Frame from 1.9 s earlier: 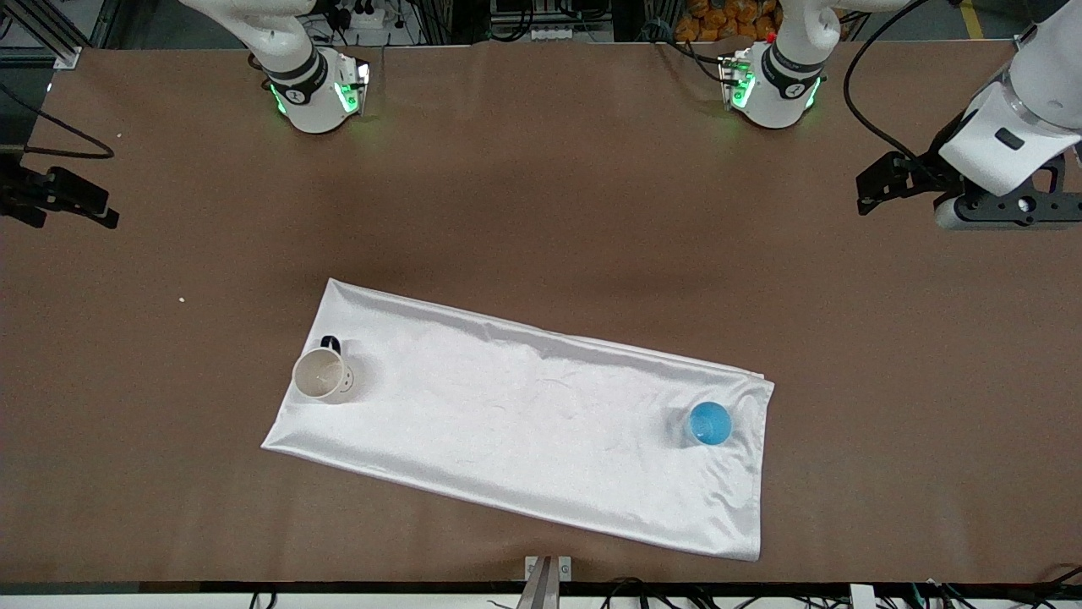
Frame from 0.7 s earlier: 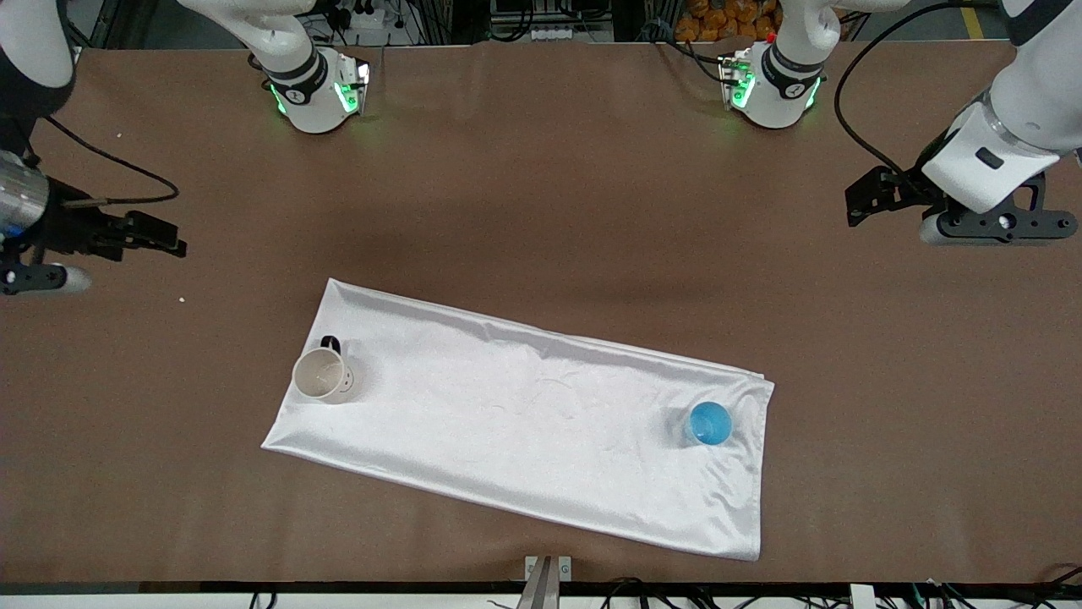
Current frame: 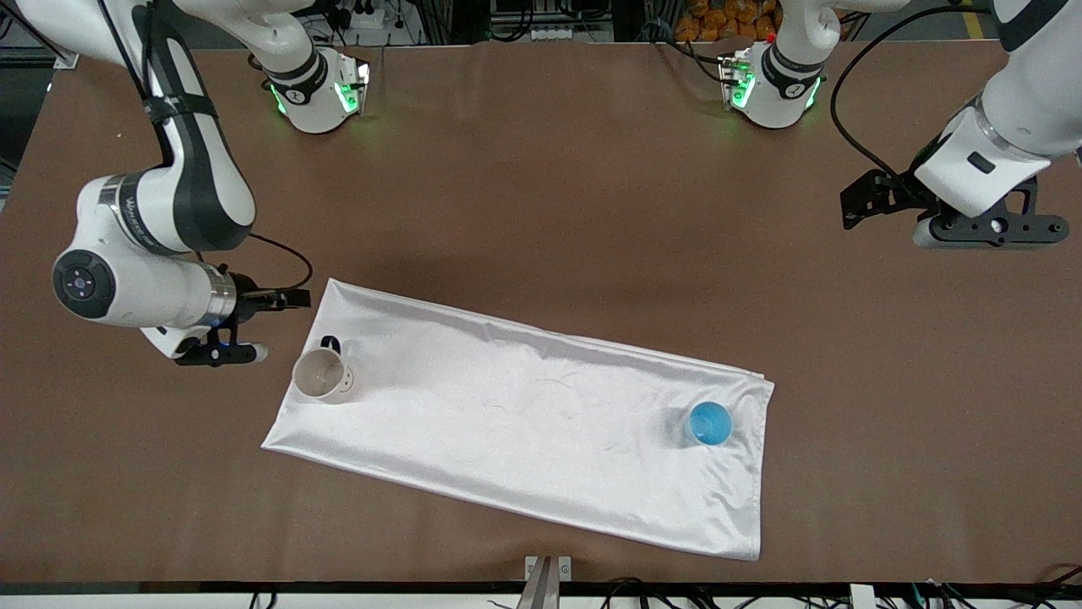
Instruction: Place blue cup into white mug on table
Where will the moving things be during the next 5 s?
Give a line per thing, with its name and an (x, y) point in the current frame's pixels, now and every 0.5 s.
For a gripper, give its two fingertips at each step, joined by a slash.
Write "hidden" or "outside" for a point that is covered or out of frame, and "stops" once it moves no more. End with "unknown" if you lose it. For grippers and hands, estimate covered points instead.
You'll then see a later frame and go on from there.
white mug with black handle: (323, 374) (323, 374) (323, 374) (323, 374) (330, 382) (328, 390) (326, 398) (393, 370) (446, 339) (490, 306) (530, 279)
robot's left gripper: (847, 225)/(916, 226) (847, 228)/(916, 229) (844, 228)/(913, 229) (795, 244)/(863, 251) (762, 278)/(827, 287) (724, 329)/(783, 341) (697, 363)/(751, 376) (681, 387)/(731, 404) (671, 402)/(719, 421) (666, 411)/(714, 431) (660, 413)/(706, 433)
robot's right gripper: (258, 304)/(306, 301) (293, 322)/(338, 321) (304, 333)/(348, 333) (310, 344)/(353, 344) (312, 361)/(354, 362) (328, 368)/(343, 369) (333, 369)/(342, 369) (389, 342)/(398, 342) (472, 275)/(481, 275) (504, 246)/(513, 246) (532, 248)/(541, 249)

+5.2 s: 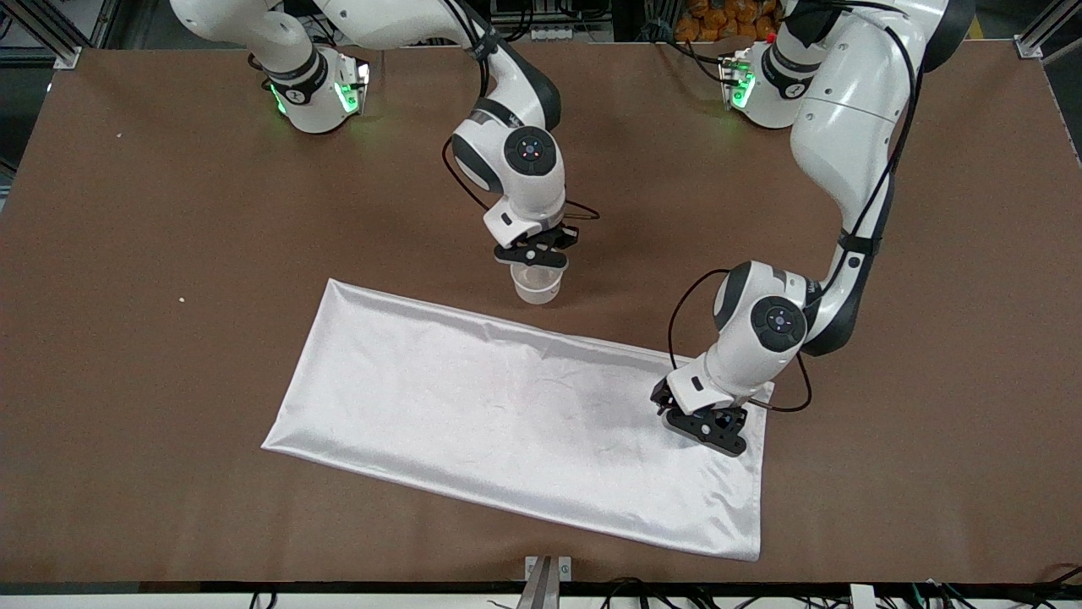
white mug with black handle: (538, 277) (553, 272) (563, 262) (563, 262) (563, 262) (563, 262) (563, 262) hidden hidden (563, 262) (563, 262)
blue cup: hidden hidden (708, 435) (712, 438) (723, 415) (732, 379) (670, 335) (600, 304) (576, 280) (553, 255) (561, 250)
robot's left gripper: (660, 413)/(706, 433) (675, 423)/(691, 430) (685, 429)/(687, 430) (690, 433)/(692, 434) (702, 418)/(705, 419) (704, 371)/(707, 372) (642, 328)/(645, 329) (576, 300)/(578, 301) (530, 269)/(533, 270) (531, 256)/(533, 257) (540, 251)/(542, 252)
robot's right gripper: (539, 247)/(548, 249) (555, 246)/(564, 248) (560, 235)/(578, 239) (556, 221)/(599, 228) (542, 211)/(589, 222) (417, 304)/(467, 308) (255, 333)/(312, 328) (150, 284)/(216, 276) (119, 265)/(188, 258) (103, 266)/(173, 260) (84, 266)/(157, 260)

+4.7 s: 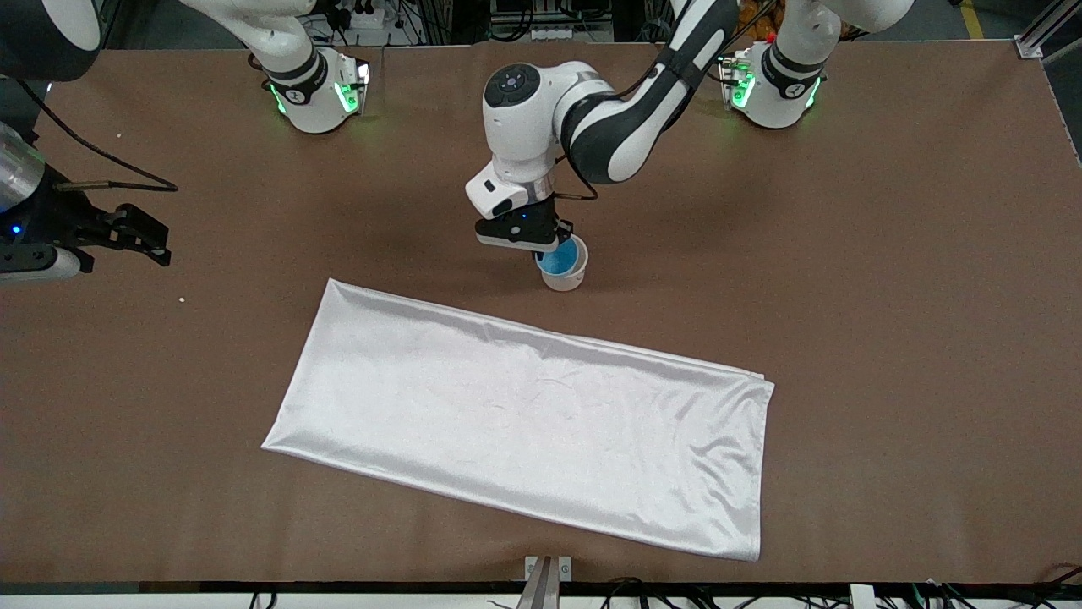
robot's left gripper: (535, 255)/(537, 255) (540, 248)/(542, 248) (543, 244)/(545, 244) (532, 245)/(558, 248) (521, 248)/(569, 252) (552, 253)/(606, 252) (619, 237)/(681, 238) (705, 225)/(773, 227) (765, 219)/(833, 222) (802, 228)/(869, 233) (810, 230)/(878, 236)
robot's right gripper: (95, 266)/(166, 260) (85, 266)/(157, 260) (86, 266)/(158, 261) (87, 267)/(159, 261) (104, 272)/(173, 266) (107, 273)/(174, 267) (100, 271)/(167, 266) (104, 269)/(172, 263) (94, 269)/(162, 264) (83, 267)/(152, 262) (66, 259)/(136, 255)

